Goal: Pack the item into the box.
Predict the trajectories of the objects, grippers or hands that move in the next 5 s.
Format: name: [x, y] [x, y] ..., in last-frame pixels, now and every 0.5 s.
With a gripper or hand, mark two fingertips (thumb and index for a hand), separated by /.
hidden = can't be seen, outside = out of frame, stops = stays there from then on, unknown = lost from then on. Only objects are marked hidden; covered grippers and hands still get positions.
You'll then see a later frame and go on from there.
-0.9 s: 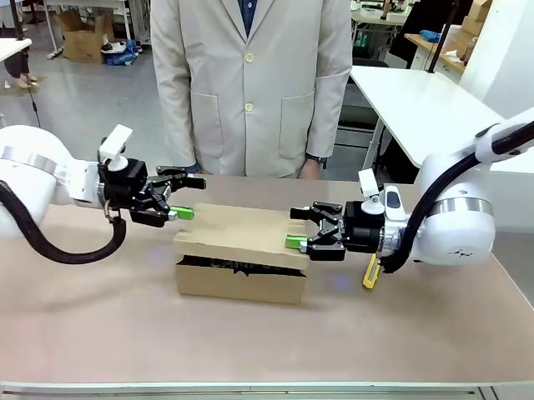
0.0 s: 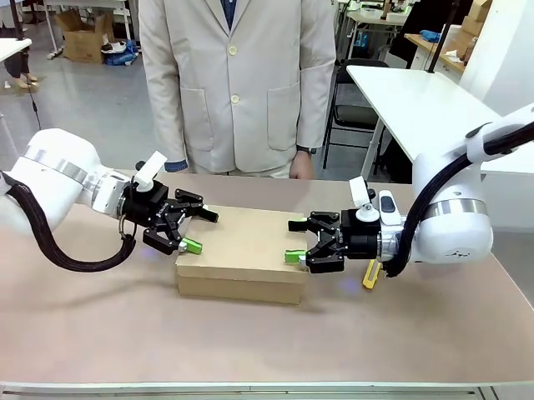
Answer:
brown cardboard box: [242, 253] [242, 253] [242, 253] [242, 253] [242, 253] [242, 253] [242, 253] [242, 253] [259, 231] [261, 224] [261, 229]
hand on the left: outside outside outside outside outside [210, 188]/[205, 200] [206, 185]/[202, 197] [183, 169]/[189, 182] [251, 154]/[245, 177] [236, 151]/[222, 164] [193, 221]/[206, 240]
hand on the right: [291, 180]/[296, 193] [290, 180]/[295, 193] [290, 182]/[295, 194] [294, 182]/[298, 194] [300, 185]/[305, 198] [309, 186]/[313, 198] [314, 184]/[315, 197] [335, 176]/[321, 191] [301, 231]/[286, 246] [313, 163]/[318, 185] [310, 165]/[300, 190]
robot's left gripper: [200, 249]/[216, 218] [193, 233]/[209, 197] [189, 234]/[205, 196] [103, 202]/[139, 190] [18, 183]/[48, 204] [9, 191]/[37, 214] stops
robot's right gripper: [288, 229]/[285, 257] [298, 205]/[295, 232] [312, 183]/[309, 208] [366, 178]/[368, 176] [476, 206]/[508, 193] [490, 216]/[518, 200] [491, 212]/[522, 197] stops

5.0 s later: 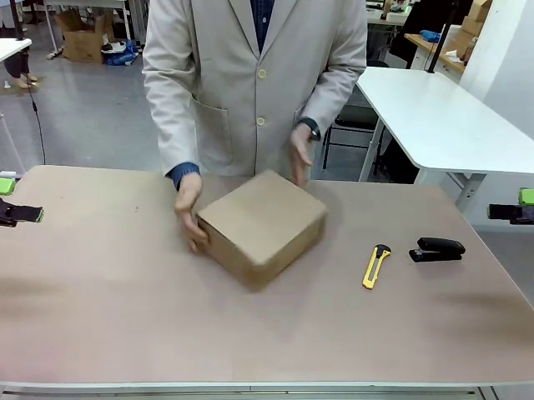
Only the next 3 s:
hand on the left: [193, 221]/[206, 240] [229, 177]/[204, 198] [222, 186]/[226, 193] [223, 187]/[227, 196] [226, 186]/[228, 196] [217, 149]/[213, 154] [197, 190]/[192, 201]
hand on the right: [310, 165]/[300, 190] [290, 174]/[310, 202] [299, 191]/[292, 203] [295, 193]/[292, 204] [290, 192]/[293, 203] [295, 165]/[307, 177] [296, 182]/[300, 195]

